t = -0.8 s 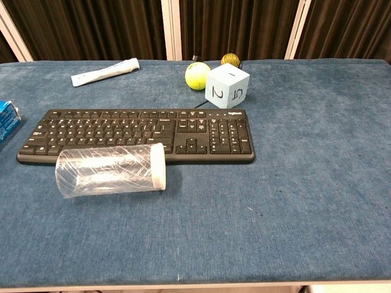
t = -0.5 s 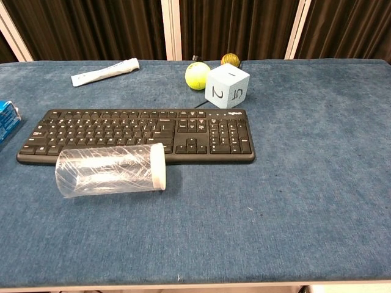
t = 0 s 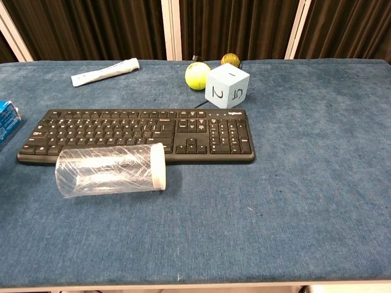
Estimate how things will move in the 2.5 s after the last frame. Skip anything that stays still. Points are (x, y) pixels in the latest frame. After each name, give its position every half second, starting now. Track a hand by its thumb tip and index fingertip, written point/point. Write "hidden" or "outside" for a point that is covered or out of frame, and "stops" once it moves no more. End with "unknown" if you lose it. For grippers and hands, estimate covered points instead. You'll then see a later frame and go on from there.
robot hand: outside (31, 95)/(62, 98) (52, 122)/(78, 125) (51, 119)/(77, 122) outside outside

